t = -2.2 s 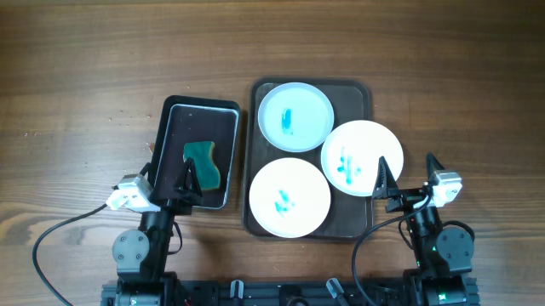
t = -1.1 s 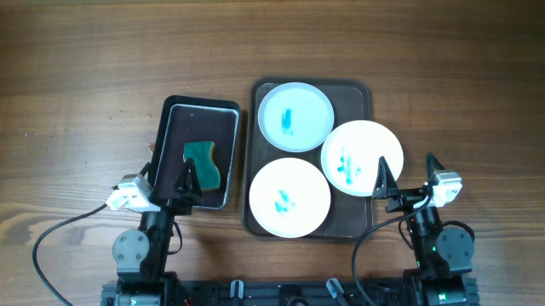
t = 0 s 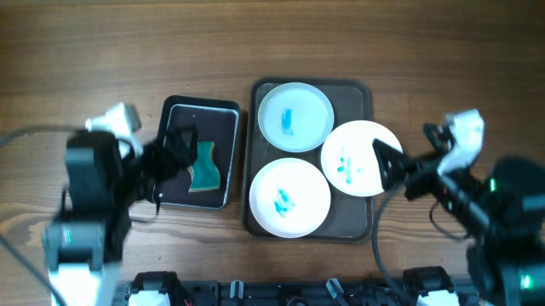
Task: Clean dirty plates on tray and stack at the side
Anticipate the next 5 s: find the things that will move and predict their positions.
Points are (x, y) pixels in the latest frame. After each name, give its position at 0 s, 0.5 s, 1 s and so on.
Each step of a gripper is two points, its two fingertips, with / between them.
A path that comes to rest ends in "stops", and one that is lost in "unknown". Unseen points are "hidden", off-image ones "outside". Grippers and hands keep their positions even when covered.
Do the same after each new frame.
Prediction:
robot's left gripper: (156, 147)/(194, 129) (183, 166)/(213, 149) (196, 183)/(211, 179) (189, 176)/(210, 169) (187, 155)/(205, 150) (184, 154)/(204, 148) (188, 164)/(207, 159) (187, 173)/(210, 166) (198, 165)/(199, 165) (201, 167)/(201, 167) (197, 158)/(197, 158)
robot's right gripper: (372, 139)/(418, 123) (344, 149)/(378, 148) (346, 161)/(381, 163) (346, 161)/(381, 163) (346, 159)/(381, 162) (346, 160)/(381, 163) (352, 168)/(379, 171) (354, 169)/(381, 173) (354, 171)/(382, 176) (351, 188)/(377, 194) (344, 196)/(357, 197)

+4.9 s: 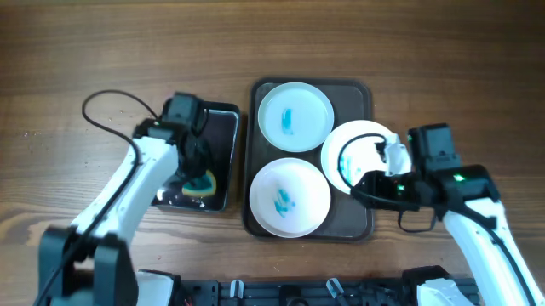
green and yellow sponge: (198, 173) (212, 168) (226, 163) stops
pinkish white plate: (290, 197) (287, 197) (284, 197) (284, 197) (284, 197) (284, 197) (284, 197) (281, 195) stops
white plate with blue stains: (362, 158) (363, 172) (364, 186) (364, 189) (364, 190) (365, 199) (367, 198) (365, 171) (361, 150) (345, 154) (348, 163)
light blue plate: (295, 117) (295, 117) (295, 117) (295, 117) (295, 117) (295, 117) (295, 117) (295, 117) (293, 115) (288, 111) (287, 110)
robot's left gripper: (196, 169)/(196, 169) (210, 157)/(210, 157) (228, 159)/(228, 159) stops
robot's right gripper: (351, 194)/(364, 195) (327, 190)/(341, 191) (319, 193)/(329, 194) (330, 189)/(343, 189) (320, 212)/(332, 213) (323, 210)/(335, 211) (387, 182)/(404, 190) (393, 193)/(403, 200) (392, 154)/(401, 159) (358, 171)/(373, 174) (331, 193)/(346, 194)

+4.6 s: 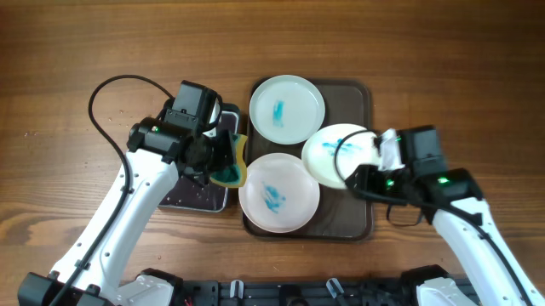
green and yellow sponge: (228, 162) (228, 162) (228, 162) (228, 161) (228, 160) (228, 160) (229, 159) (239, 155) (272, 164) (295, 178) (293, 187)
pinkish white plate: (279, 193) (279, 193) (279, 193) (279, 193) (279, 194) (279, 194) (280, 193) (289, 189) (298, 184) (301, 187) (296, 193)
white plate with blue stains: (342, 156) (350, 166) (357, 175) (359, 174) (359, 163) (359, 143) (359, 142) (360, 140) (361, 139) stops
robot's left gripper: (227, 158)/(227, 158) (227, 158)/(227, 158) (227, 158)/(227, 158) (227, 158)/(227, 158) (227, 157)/(227, 157) (227, 157)/(227, 157) (228, 157)/(228, 157) (230, 151)/(230, 151) (277, 161)/(277, 161) (299, 176)/(299, 176) (313, 190)/(313, 190)
robot's right gripper: (347, 184)/(363, 187) (327, 196)/(340, 197) (332, 202)/(339, 203) (336, 218)/(345, 220) (341, 201)/(351, 207) (322, 174)/(337, 177) (311, 192)/(320, 193) (333, 193)/(333, 193) (336, 188)/(337, 188) (337, 188)/(338, 188) (340, 192)/(340, 192)

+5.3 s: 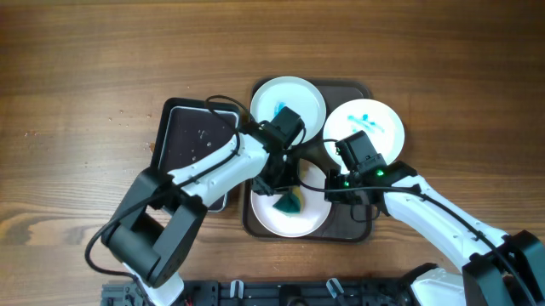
green and yellow sponge: (290, 192) (281, 193) (281, 194) (292, 192) (287, 195) (275, 186) (307, 193) (279, 191) (273, 189) (275, 186) (277, 184)
pinkish white plate: (291, 198) (291, 194) (292, 194) (292, 194) (292, 192) (291, 185) (294, 185) stops
robot's left gripper: (286, 191)/(286, 191) (273, 187)/(285, 187) (279, 190)/(287, 191) (287, 191)/(287, 191) (281, 197)/(281, 197) (277, 176)/(277, 176) (314, 192)/(314, 192) (269, 190)/(269, 190) (295, 176)/(295, 176) (317, 192)/(317, 192) (290, 179)/(291, 179)

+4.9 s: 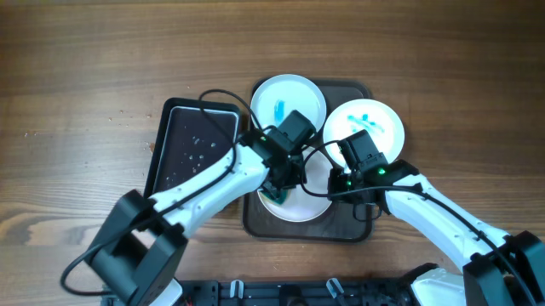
green and yellow sponge: (277, 184) (276, 184) (286, 187) (298, 189) (288, 191) (267, 190) (244, 178) (206, 173) (192, 179) stops
pinkish white plate: (295, 184) (295, 184) (296, 184) (296, 184) (292, 184) (285, 183) (281, 182) (283, 184) (289, 190) (245, 164) (219, 144)
robot's left gripper: (291, 182)/(291, 182) (271, 175)/(288, 174) (281, 180)/(281, 180) (300, 183)/(300, 183) (301, 197)/(302, 197) (262, 186)/(262, 186) (251, 175)/(252, 175) (194, 164)/(194, 164) (177, 169)/(210, 155) (156, 176)/(194, 155) (147, 193)/(185, 170)
robot's right gripper: (335, 190)/(336, 190) (335, 190)/(336, 190) (335, 190)/(336, 190) (335, 189)/(335, 189) (335, 190)/(335, 190) (333, 189)/(333, 189) (331, 188)/(333, 188) (315, 184)/(323, 183) (326, 183)/(326, 183) (288, 140)/(289, 140) (239, 124)/(240, 124)

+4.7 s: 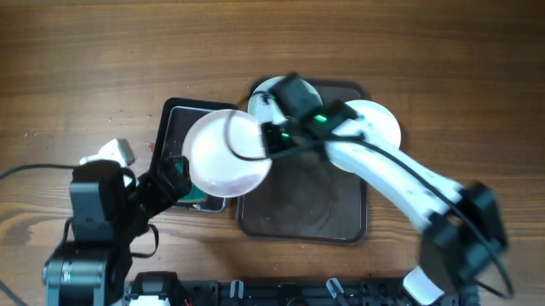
pinkish white plate: (227, 153) (213, 138) (204, 123) (203, 114) (202, 109) (203, 107) (203, 105) (203, 103) (203, 101) (203, 105) (214, 100)
robot's left gripper: (147, 184)/(184, 161) (147, 195)/(185, 171) stops
robot's right gripper: (263, 141)/(263, 141) (241, 116)/(241, 116) (242, 110)/(243, 110) (232, 106)/(232, 106) (229, 100)/(229, 100) (229, 99)/(229, 99) (228, 97)/(228, 97) (224, 95)/(225, 95) (223, 91)/(223, 91) (220, 92)/(220, 92) (239, 107)/(239, 107)

